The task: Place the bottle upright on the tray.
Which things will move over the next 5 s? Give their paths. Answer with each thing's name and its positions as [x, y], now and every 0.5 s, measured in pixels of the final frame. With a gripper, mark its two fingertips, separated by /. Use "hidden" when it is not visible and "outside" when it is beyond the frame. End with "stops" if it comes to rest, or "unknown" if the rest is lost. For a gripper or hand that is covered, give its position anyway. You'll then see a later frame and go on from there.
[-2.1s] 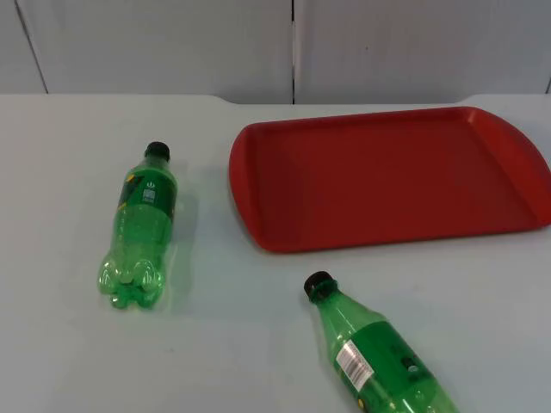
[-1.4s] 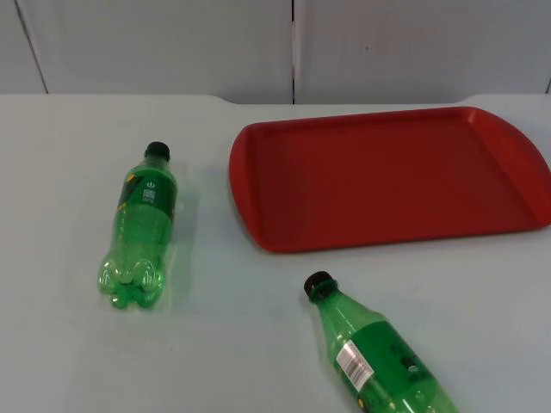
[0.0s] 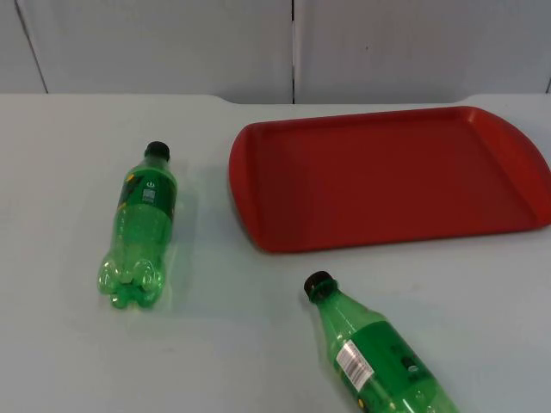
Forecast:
green plastic bottle: [141, 226] [141, 226] [141, 226] [141, 226] [141, 226] [141, 226] [141, 226] [141, 226] [142, 200] [137, 66] hidden
robot's left gripper: outside outside outside [42, 78]/[122, 67] [76, 169]/[149, 156] [121, 196]/[189, 185] [122, 224]/[190, 214] [137, 225]/[171, 220] [139, 212]/[173, 207] [128, 28]/[165, 18] outside

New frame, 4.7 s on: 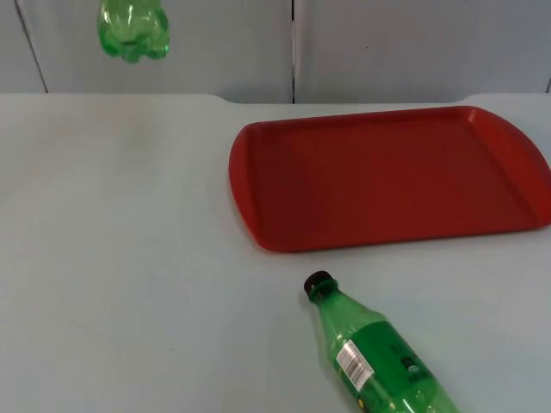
green plastic bottle: [133, 9] hidden hidden hidden hidden hidden hidden [361, 44] [365, 59] [368, 74] [370, 83]
robot's left gripper: outside outside outside outside outside outside outside [379, 32]/[405, 44] [368, 58]/[394, 68] [364, 56]/[406, 74] [365, 52]/[408, 70]

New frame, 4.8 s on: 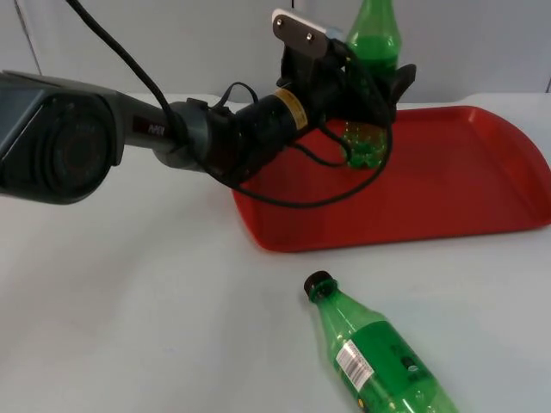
robot's left gripper: [365, 52]/[408, 70] [358, 55]/[401, 73] [362, 62]/[404, 81] [362, 78]/[401, 97] [340, 94]/[365, 116] [266, 62]/[281, 82] outside outside outside outside outside

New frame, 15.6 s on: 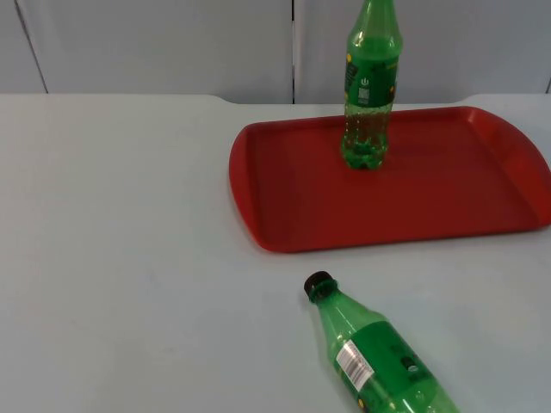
robot's right gripper: outside outside outside [490, 139]/outside [403, 258]/[482, 210] [396, 285]/[477, 237] [382, 336]/[464, 286] [352, 362]/[434, 323] [344, 400]/[422, 360] [332, 385]/[401, 351] [352, 381]/[393, 361]

